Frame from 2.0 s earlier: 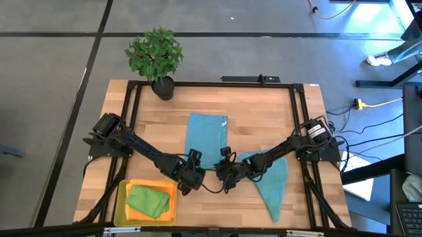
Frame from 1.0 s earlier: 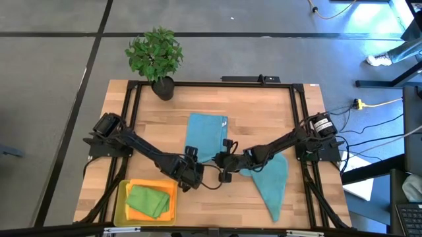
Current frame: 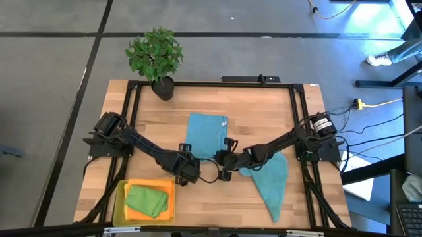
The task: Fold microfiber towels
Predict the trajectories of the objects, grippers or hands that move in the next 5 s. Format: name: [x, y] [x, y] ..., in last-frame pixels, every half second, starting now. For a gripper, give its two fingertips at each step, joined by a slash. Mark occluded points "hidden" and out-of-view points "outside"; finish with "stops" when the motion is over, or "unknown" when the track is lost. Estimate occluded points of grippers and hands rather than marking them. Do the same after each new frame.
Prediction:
blue microfiber towel: [206, 136] [206, 146] [207, 155] [206, 164] [202, 171] [202, 169] [201, 166] [201, 163] stops
robot's left gripper: [189, 159]/[188, 166] [189, 163]/[189, 163] [191, 173]/[191, 173] [190, 185]/[190, 185] [185, 193]/[185, 193] [183, 171]/[183, 171] [181, 156]/[181, 156] [182, 152]/[182, 152] [182, 150]/[181, 154] [189, 155]/[187, 160] [186, 157]/[185, 161]
robot's right gripper: [213, 157]/[213, 157] [217, 158]/[217, 157] [221, 170]/[221, 170] [221, 183]/[221, 183] [220, 195]/[220, 195] [217, 174]/[217, 174] [214, 154]/[214, 154] [215, 152]/[215, 152] [214, 152]/[215, 147] stops

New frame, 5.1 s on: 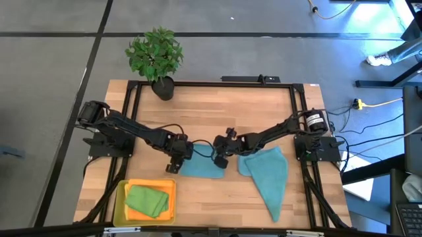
blue microfiber towel: [202, 161] [202, 160] [202, 160] [203, 158] [203, 156] [203, 156] [203, 156] [203, 155] [200, 150] [198, 146] [198, 145]
robot's left gripper: [185, 156]/[183, 161] [187, 155]/[185, 159] [187, 142]/[186, 147] [185, 136]/[184, 141] [191, 134]/[191, 139] [188, 144]/[188, 149] [187, 145]/[186, 150] [187, 142]/[187, 147] stops
robot's right gripper: [215, 149]/[216, 146] [214, 146]/[216, 143] [214, 152]/[215, 149] [221, 146]/[222, 143] [218, 136]/[219, 133] [206, 155]/[206, 151] [215, 175]/[215, 175] [224, 166]/[224, 166] [229, 133]/[229, 132] [212, 152]/[212, 151] [220, 137]/[220, 137]

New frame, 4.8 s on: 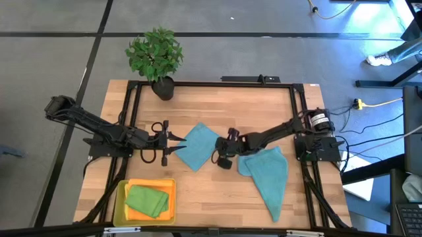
blue microfiber towel: [198, 146] [198, 144] [198, 144] [198, 144] [198, 144] [198, 144] [198, 142] [198, 140] [200, 136] [203, 134] [205, 134]
robot's left gripper: [187, 141]/[187, 146] [187, 141]/[187, 146] [187, 141]/[187, 146] [187, 141]/[186, 146] [187, 141]/[186, 146] [187, 141]/[186, 146] [187, 141]/[186, 146] [187, 146]/[186, 151] [190, 152]/[189, 158] [192, 147]/[190, 155] [198, 141]/[198, 151]
robot's right gripper: [219, 148]/[219, 148] [221, 129]/[221, 129] [207, 150]/[207, 149] [204, 164]/[203, 154] [203, 171]/[201, 160] [201, 170]/[198, 160] [202, 166]/[201, 161] [202, 157]/[202, 157] [201, 149]/[201, 149] [208, 142]/[208, 142] [209, 141]/[209, 141]

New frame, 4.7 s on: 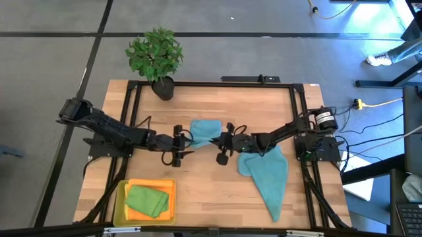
blue microfiber towel: [205, 134] [205, 134] [205, 134] [205, 134] [205, 140] [203, 152] [200, 157] [200, 156] [200, 152] [200, 142] [201, 139]
robot's left gripper: [194, 143]/[194, 152] [200, 137]/[200, 148] [194, 138]/[195, 149] [193, 138]/[194, 149] [193, 149]/[193, 150] [193, 172]/[193, 172] [189, 160]/[189, 160] [189, 148]/[189, 148] [187, 171]/[187, 171] [189, 143]/[189, 143] [190, 142]/[190, 142]
robot's right gripper: [209, 141]/[209, 141] [209, 142]/[209, 141] [209, 142]/[209, 142] [210, 142]/[210, 142] [210, 146]/[210, 145] [216, 170]/[216, 170] [213, 159]/[213, 159] [212, 144]/[212, 144] [210, 171]/[210, 171] [212, 139]/[212, 139] [212, 137]/[212, 137]

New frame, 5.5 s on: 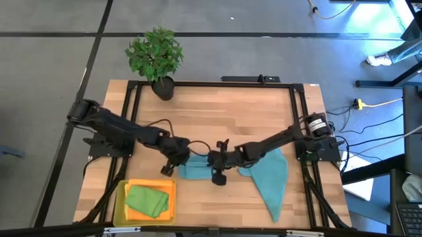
blue microfiber towel: [196, 167] [198, 145] [200, 141] [200, 142] [199, 142] [199, 142] [199, 141] stops
robot's left gripper: [185, 165]/[185, 165] [187, 144]/[187, 144] [188, 138]/[188, 139] [188, 137]/[187, 140] [189, 131]/[189, 135] [192, 137]/[192, 140] [190, 132]/[190, 135] [193, 136]/[194, 140] [193, 148]/[193, 152] stops
robot's right gripper: [208, 166]/[208, 166] [211, 142]/[211, 142] [210, 137]/[213, 133] [213, 132]/[217, 126] [209, 137]/[213, 131] [208, 134]/[208, 134] [210, 130]/[210, 130] [204, 146]/[205, 142] [202, 157]/[204, 145] [202, 154]/[203, 142] [205, 147]/[206, 138]

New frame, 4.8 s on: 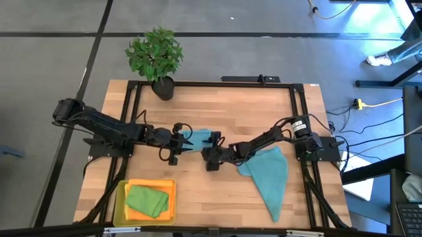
blue microfiber towel: [196, 140] [196, 139] [194, 139] [192, 139] [190, 138] [189, 137] [189, 136] [189, 138] [188, 144] [188, 149] [165, 189]
robot's left gripper: [193, 145]/[193, 149] [193, 146]/[193, 149] [192, 146]/[192, 150] [186, 140]/[185, 150] [184, 142]/[183, 152] [182, 138]/[181, 148] [182, 140]/[181, 145] [182, 143]/[182, 143] [183, 142]/[183, 142] [178, 148]/[178, 148] [157, 187]/[157, 187]
robot's right gripper: [203, 149]/[205, 139] [205, 146]/[206, 139] [203, 144]/[203, 143] [199, 145]/[199, 145] [196, 143]/[196, 142] [196, 143]/[196, 142] [196, 143]/[197, 140] [198, 149]/[198, 140] [204, 141]/[205, 133] [214, 134]/[218, 125] [214, 136]/[217, 128]

